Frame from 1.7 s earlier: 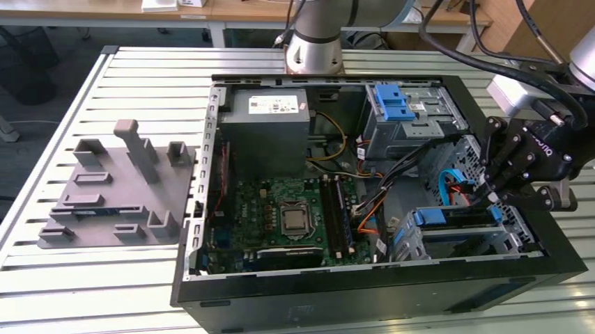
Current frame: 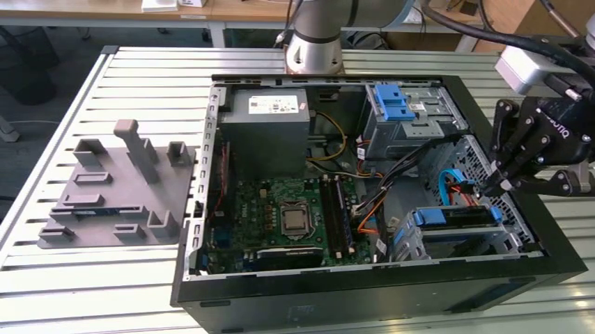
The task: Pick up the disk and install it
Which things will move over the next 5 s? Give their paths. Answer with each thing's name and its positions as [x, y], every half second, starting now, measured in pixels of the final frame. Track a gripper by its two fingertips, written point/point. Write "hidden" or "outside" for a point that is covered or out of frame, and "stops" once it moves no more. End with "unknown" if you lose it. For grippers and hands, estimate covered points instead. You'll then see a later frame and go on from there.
gripper: [492, 191]/[492, 191] [490, 187]/[490, 188] [485, 186]/[485, 187] [480, 184]/[480, 184] [475, 182]/[475, 183] [475, 182]/[475, 182] [472, 177]/[475, 184] [469, 174]/[475, 184] [466, 175]/[474, 189] [464, 178]/[471, 193] [465, 183]/[469, 190]

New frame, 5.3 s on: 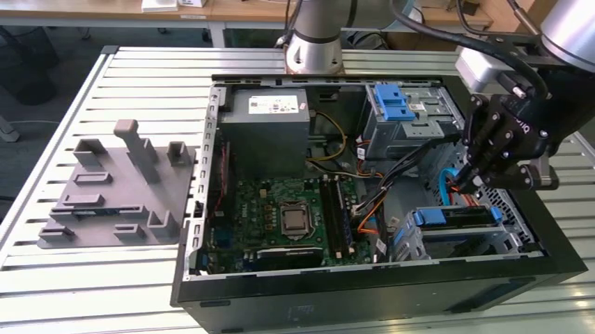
gripper: [465, 183]/[467, 188] [465, 182]/[468, 186] [465, 184]/[467, 189] [463, 189]/[465, 194] [464, 190]/[466, 195] [464, 191]/[466, 196] [464, 196]/[466, 201] [463, 199]/[465, 204] stops

